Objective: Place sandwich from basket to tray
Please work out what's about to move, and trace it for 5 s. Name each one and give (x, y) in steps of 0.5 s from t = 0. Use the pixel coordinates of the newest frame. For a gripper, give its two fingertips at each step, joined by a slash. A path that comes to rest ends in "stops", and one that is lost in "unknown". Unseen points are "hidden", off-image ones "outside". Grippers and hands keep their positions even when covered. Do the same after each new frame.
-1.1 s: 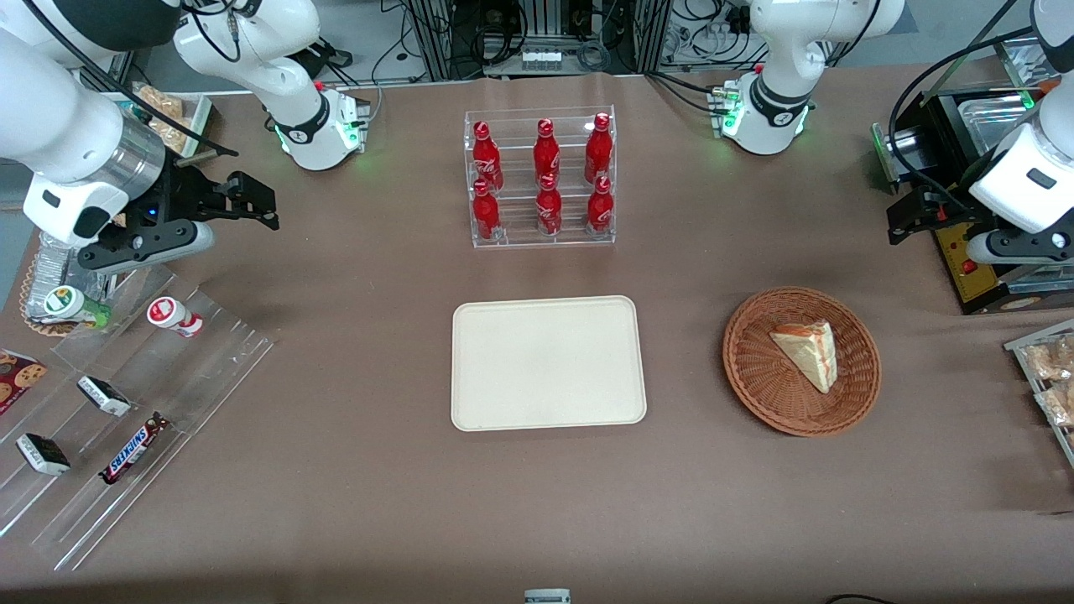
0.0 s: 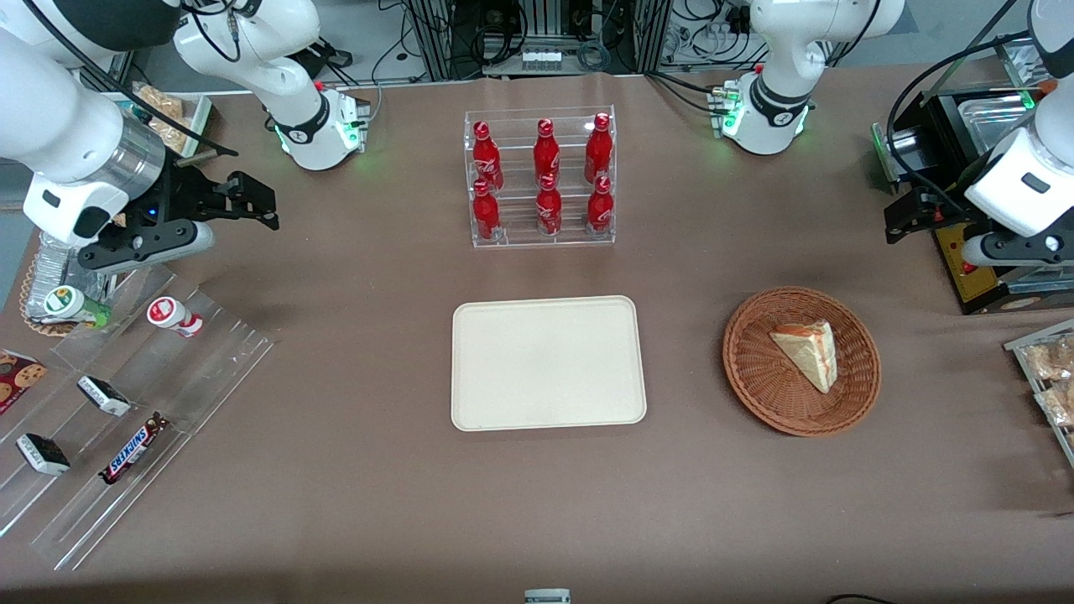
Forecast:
triangular sandwich: (809, 352) (809, 352) (809, 352) (809, 352) (809, 352) (761, 358) (678, 369) (581, 356) (550, 349) stops
gripper: (890, 238)/(962, 237) (851, 281)/(913, 281) (818, 317)/(869, 315) (815, 348)/(847, 319) (806, 352)/(824, 326) (796, 353)/(805, 343) (673, 354)/(685, 348) (575, 336)/(588, 333) (550, 329)/(557, 328) (541, 338)/(561, 333) (534, 334)/(584, 323)

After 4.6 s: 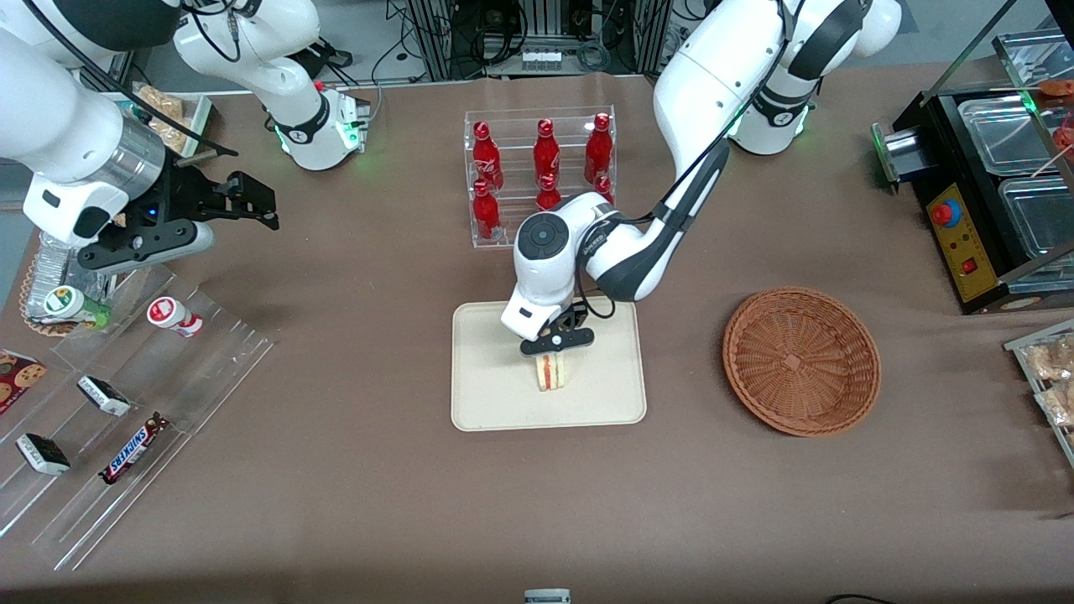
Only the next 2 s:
gripper: (538, 339)/(563, 333) (543, 332)/(595, 319) (638, 329)/(692, 311) (742, 303)/(802, 290) (850, 247)/(916, 245)

